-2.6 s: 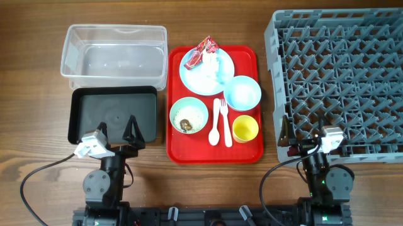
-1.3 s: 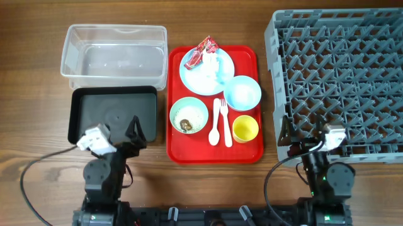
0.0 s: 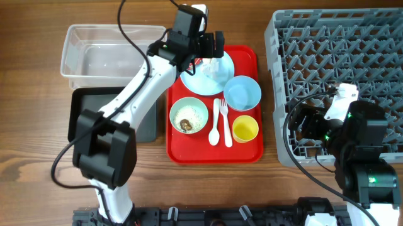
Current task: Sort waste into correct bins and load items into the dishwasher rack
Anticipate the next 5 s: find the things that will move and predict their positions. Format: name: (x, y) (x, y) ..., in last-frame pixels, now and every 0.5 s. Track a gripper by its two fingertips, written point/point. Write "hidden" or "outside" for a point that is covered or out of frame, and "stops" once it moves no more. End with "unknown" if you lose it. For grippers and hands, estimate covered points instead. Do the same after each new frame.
crumpled white napkin: (211, 63) hidden hidden hidden (127, 72) (127, 72) (127, 72) (127, 72) (127, 72) (127, 72) hidden
red wrapper: (201, 53) hidden hidden (201, 53) (201, 53) (201, 53) (203, 53) (204, 53) (203, 52) (163, 44) hidden
robot's left gripper: (195, 39)/(224, 41) (203, 69)/(224, 70) (209, 64)/(209, 64) (125, 51)/(136, 46) (181, 11)/(208, 18) (193, 44)/(215, 51) (200, 56)/(218, 62) (194, 52)/(214, 59) (197, 60)/(208, 64) (192, 44)/(192, 44) (121, 59)/(127, 52)

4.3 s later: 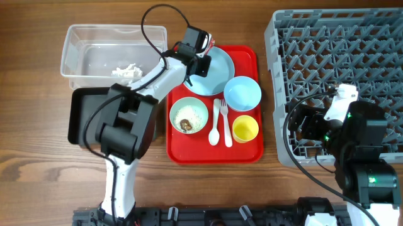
red wrapper: (201, 50) (126, 38) hidden (127, 57) (127, 57) (127, 57) hidden hidden (127, 57) stops
yellow cup: (245, 129) (245, 129) (245, 129) (245, 129) (245, 129) (244, 129) (240, 108) (236, 75) (245, 75) stops
robot's left gripper: (201, 63)/(201, 63) (124, 56)/(124, 56) (122, 57)/(135, 45) (218, 89)/(238, 94) (223, 116)/(238, 121) (234, 124)/(235, 124) (220, 94)/(220, 94) (221, 68)/(221, 68) (235, 79)/(235, 79) stops
robot's right gripper: (291, 104)/(324, 108) (291, 104)/(324, 109) (291, 104)/(324, 109) (293, 116)/(327, 123) (299, 119)/(333, 127) (299, 119)/(333, 127) (294, 107)/(328, 113) (246, 101)/(254, 83) (248, 88)/(253, 69) (249, 91)/(250, 74) (249, 89)/(250, 76)

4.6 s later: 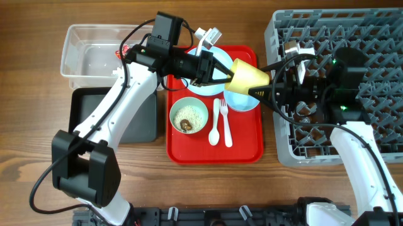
yellow cup: (247, 77) (246, 78) (244, 78) (272, 71) (365, 97) (391, 108) (397, 113) (396, 116) (392, 118) stops
light blue bowl: (242, 93) (242, 93) (242, 93) (242, 93) (242, 93) (242, 93) (242, 93) (242, 93) (242, 93) (260, 83) (305, 57)
robot's left gripper: (236, 79)/(236, 78) (236, 79)/(236, 79) (223, 75)/(227, 74) (188, 67)/(194, 66) (178, 62)/(185, 61) (178, 63)/(185, 62) (178, 63)/(185, 62) (177, 65)/(185, 63) (175, 66)/(187, 63) (166, 70)/(183, 66) (166, 70)/(183, 66)
robot's right gripper: (249, 91)/(250, 75) (249, 89)/(250, 76) (249, 83)/(253, 73) (263, 74)/(277, 72) (375, 83)/(397, 97) (400, 105)/outside outside outside (393, 89)/outside (252, 72)/(275, 70) (247, 95)/(264, 97)

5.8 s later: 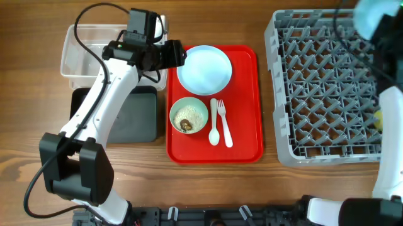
light blue bowl: (376, 16) hidden hidden hidden hidden (390, 63) (390, 63) hidden hidden (390, 64) (390, 64)
light blue plate: (204, 70) (204, 70) (204, 70) (204, 70) (204, 70) (206, 70) (218, 68) (293, 45) (387, 14) hidden hidden
robot's left gripper: (167, 60)/(185, 57) (168, 47)/(188, 44) (168, 47)/(188, 44) (167, 54)/(187, 51) (159, 70)/(182, 65) (158, 71)/(182, 66) (158, 71)/(182, 65) (157, 71)/(183, 65) (158, 64)/(184, 58) stops
robot's right gripper: (398, 22)/(399, 22) outside outside (371, 34)/(394, 33) (229, 61)/(246, 58) (228, 74)/(235, 75) (233, 76)/(233, 76) (317, 11)/(317, 11) outside outside (345, 24)/(377, 18)

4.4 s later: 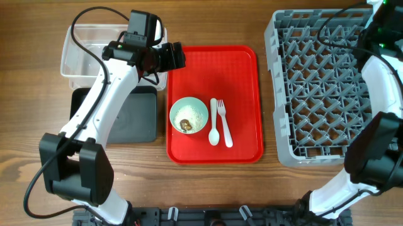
white plastic fork: (225, 123) (225, 123) (225, 123) (226, 123) (230, 125) (234, 127) (284, 106) (292, 94) (286, 90) stops
white plastic spoon: (214, 122) (214, 122) (214, 122) (214, 122) (214, 122) (214, 122) (214, 122) (214, 122) (214, 122) (217, 122) (223, 121)
robot's left gripper: (158, 64)/(184, 58) (158, 64)/(185, 58) (153, 76)/(182, 69) (130, 77)/(158, 66) stops
robot's right gripper: outside (359, 24)/(391, 17) (235, 94)/(255, 86) (220, 116)/(239, 112) (227, 123)/(244, 120) (233, 122)/(235, 122) (286, 97)/(288, 97) (287, 105)/(298, 104) (225, 114)/(239, 110) (212, 125)/(227, 122) (221, 125)/(227, 124)

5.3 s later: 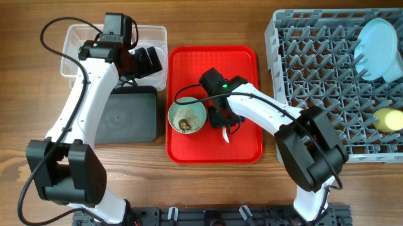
white plastic spoon: (224, 120) (288, 92) (289, 96) stops
mint green bowl: (187, 116) (187, 116) (187, 116) (188, 115) (190, 114) (191, 114) (158, 111) (134, 107) (125, 99) (128, 91) (132, 90)
brown food scrap: (184, 125) (184, 125) (184, 125) (185, 125) (187, 124) (188, 123) (154, 120) (127, 120) (111, 127) stops
white rice: (187, 118) (187, 118) (187, 118) (188, 118) (189, 117) (191, 117) (157, 114) (131, 115) (119, 121) stops
robot's left gripper: (129, 77)/(158, 66) (129, 77)/(158, 66) (129, 77)/(158, 66) (199, 99)/(229, 103) (203, 114)/(223, 117) (209, 117)/(209, 117) (177, 103)/(177, 103) (142, 102)/(142, 102) (122, 87)/(122, 87) (116, 79)/(116, 79) (128, 79)/(128, 79)
robot's right gripper: (223, 123)/(224, 123) (289, 94)/(290, 94) (286, 106)/(297, 105) (290, 98)/(318, 99) stops

